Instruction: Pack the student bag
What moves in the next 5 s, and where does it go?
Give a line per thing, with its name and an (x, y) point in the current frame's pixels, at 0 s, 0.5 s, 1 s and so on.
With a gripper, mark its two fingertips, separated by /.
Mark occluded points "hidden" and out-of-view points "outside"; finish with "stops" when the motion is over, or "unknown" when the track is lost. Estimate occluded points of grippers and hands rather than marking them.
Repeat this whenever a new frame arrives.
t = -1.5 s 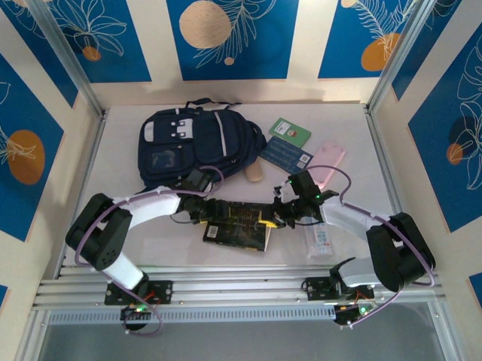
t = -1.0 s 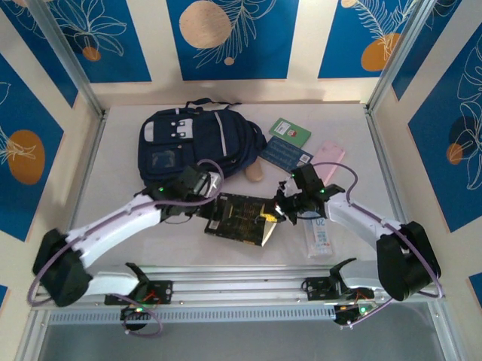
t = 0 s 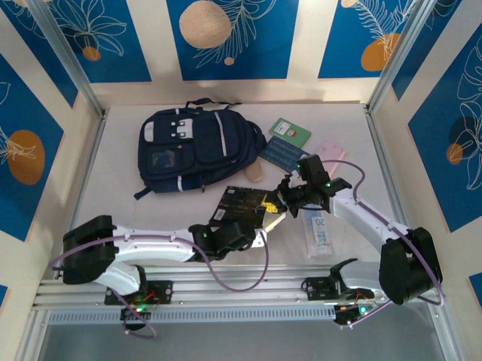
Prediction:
black book with orange title: (247, 212) (247, 199) (247, 187) (235, 171) (227, 163) (215, 159) (220, 152) (224, 147) (223, 153) (222, 159) (258, 165)
robot's left gripper: (242, 217)/(243, 228) (240, 219)/(240, 221) (233, 198)/(234, 200) (221, 173)/(223, 173) (216, 168)/(217, 167) (206, 165)/(208, 164) (212, 157)/(213, 155) (213, 152)/(213, 150) (209, 165)/(209, 164) (209, 169)/(209, 168) (202, 164)/(212, 153)
robot's right gripper: (263, 204)/(263, 205) (262, 193)/(271, 206) (292, 180)/(306, 189) (273, 191)/(286, 200) (275, 171)/(289, 186) (280, 165)/(296, 185) (261, 177)/(267, 194) (245, 161)/(245, 183) (247, 148)/(247, 162) (239, 161)/(241, 166) (270, 168)/(272, 170)

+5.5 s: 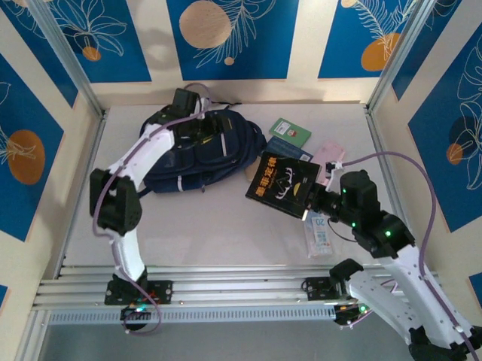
navy blue backpack: (199, 149) (199, 149) (199, 149) (202, 151) (205, 155) (208, 159) (208, 163) (207, 164) (202, 163) (194, 162) (171, 163)
black book with orange title: (283, 185) (283, 190) (284, 194) (283, 192) (281, 185) (279, 178) (249, 169) (213, 165) (200, 163) (197, 162) hidden
tan glasses case: (255, 165) (257, 165) (258, 165) hidden hidden hidden (268, 187) stops
robot's left gripper: (213, 136)/(228, 128) (222, 137)/(229, 132) (228, 135)/(232, 132) (230, 133)/(230, 133) (216, 120)/(216, 120) (208, 128)/(208, 128) (203, 128)/(203, 128) (199, 127)/(199, 127) (191, 124)/(191, 124) (176, 124)/(176, 124) (156, 127)/(156, 127)
robot's right gripper: (297, 187)/(300, 188) (301, 192)/(304, 192) (298, 197)/(301, 197) (304, 196)/(308, 196) (312, 192)/(316, 193) (296, 179)/(298, 181) (266, 165)/(268, 167) (212, 159)/(214, 160) (193, 157)/(207, 164) (214, 139)/(230, 145) (261, 125)/(279, 133)

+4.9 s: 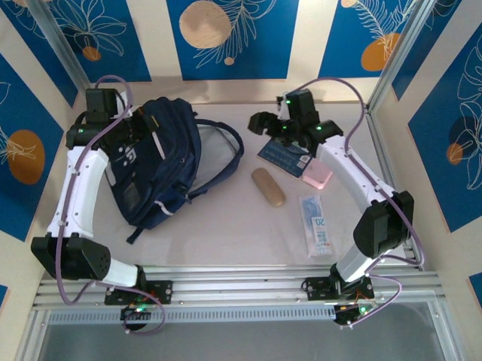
navy blue backpack: (171, 160) (173, 175) (168, 178) stops
blue paperback book: (285, 156) (285, 156) (285, 156) (285, 156) (285, 156) (284, 156) (283, 155) (282, 154) (274, 151) (253, 143) (243, 157)
robot's left gripper: (155, 125)/(155, 125) (184, 143)/(192, 138) (209, 135)/(223, 132) (250, 137)/(265, 135) (256, 148)/(271, 146) (262, 152)/(275, 151) (262, 152)/(272, 151) (260, 153)/(269, 152) (249, 147)/(263, 146) (230, 113)/(246, 118) (235, 134)/(240, 149)
robot's right gripper: (250, 126)/(267, 133) (280, 149)/(297, 159) (288, 153)/(303, 162) (295, 157)/(311, 165) (294, 156)/(310, 166) (291, 158)/(306, 169) (294, 158)/(304, 168) (299, 160)/(300, 161) (295, 153)/(295, 153) (273, 137)/(273, 137) (266, 150)/(266, 150)

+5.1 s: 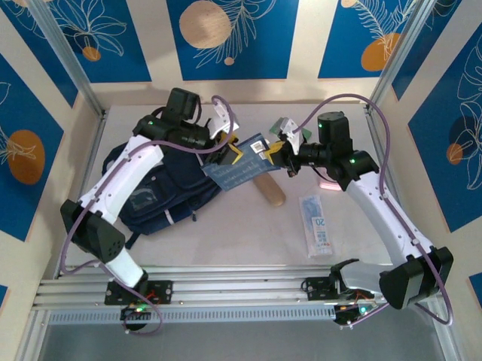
navy blue backpack: (167, 178) (167, 178) (167, 178) (167, 178) (167, 178) (167, 178) (167, 178) (167, 178) (167, 178) (171, 177) (189, 169)
blue paperback book: (241, 162) (243, 160) (249, 141) (239, 124) (239, 118) (239, 119) (251, 129) (273, 144) (294, 159) stops
tan glasses case: (268, 187) (268, 187) (268, 187) (268, 187) (268, 187) (268, 187) (268, 187) (268, 187) (268, 187) (268, 187) (278, 197)
robot's left gripper: (237, 141)/(241, 154) (242, 151)/(242, 152) (240, 133)/(241, 133) (225, 122)/(225, 121) (225, 117)/(225, 116) (225, 118)/(225, 117) (219, 134)/(223, 124) (182, 148)/(193, 134) (191, 154)/(204, 145) (199, 149)/(208, 143) (218, 135)/(218, 135)
robot's right gripper: (267, 152)/(267, 152) (268, 152)/(270, 149) (281, 138)/(296, 133) (258, 148)/(264, 161) (242, 137)/(245, 156) (248, 126)/(248, 134) (259, 130)/(260, 132) (296, 157)/(297, 158) (302, 162)/(303, 164) stops

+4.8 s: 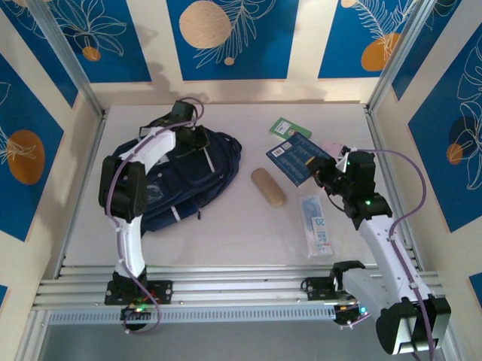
navy blue backpack: (172, 176) (207, 162) (210, 166) (211, 165) (210, 163) (207, 160) (200, 160) (194, 166) stops
blue paperback book: (300, 159) (289, 163) (268, 167) (246, 175) (223, 172) (205, 164) (200, 159) hidden hidden hidden hidden
tan glasses case: (268, 187) (289, 208) (294, 218) (294, 218) (294, 218) (294, 218) (294, 218) (294, 218) (294, 218) (293, 218) (289, 218)
robot's left gripper: (207, 145)/(207, 145) (224, 131)/(224, 131) (207, 133)/(207, 133) (207, 129)/(207, 129) (206, 126)/(206, 126) (199, 119)/(199, 119) (186, 123)/(186, 123) (196, 135)/(196, 135) (200, 137)/(200, 137) stops
robot's right gripper: (308, 162)/(309, 164) (298, 165)/(300, 166) (281, 165)/(283, 165) (258, 173)/(259, 174) (225, 164)/(227, 165) (201, 157)/(216, 164) (232, 155)/(251, 158) (281, 186)/(307, 194) (293, 192)/(315, 206) (287, 199)/(307, 214) (275, 213)/(298, 223)

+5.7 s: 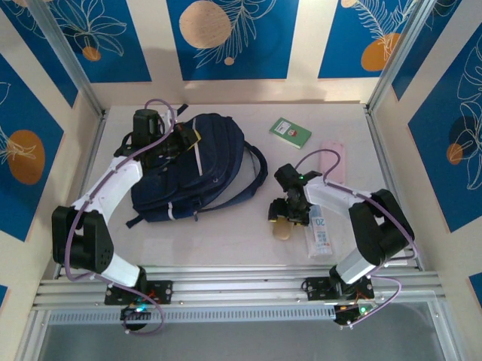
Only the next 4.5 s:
navy blue backpack: (194, 168) (197, 167) (200, 166) (203, 165) (206, 164) (207, 162) (208, 162) (208, 163) (209, 164) (200, 166)
tan glasses case: (282, 219) (276, 204) (271, 189) (261, 177) (237, 173) (221, 171) (220, 172) hidden hidden hidden
robot's left gripper: (199, 137)/(199, 137) (199, 137)/(199, 137) (203, 129)/(203, 129) (206, 127)/(206, 127) (207, 125)/(207, 125) (208, 118)/(208, 118) (203, 118)/(203, 118) (196, 120)/(196, 120) (197, 126)/(197, 126) (190, 132)/(190, 132)
robot's right gripper: (275, 219)/(295, 222) (277, 218)/(293, 220) (275, 196)/(291, 199) (249, 177)/(263, 180) (212, 163)/(224, 168) (176, 160)/(192, 170) (184, 165)/(203, 173) (208, 158)/(224, 165) (244, 170)/(265, 178) (304, 212)/(326, 228)

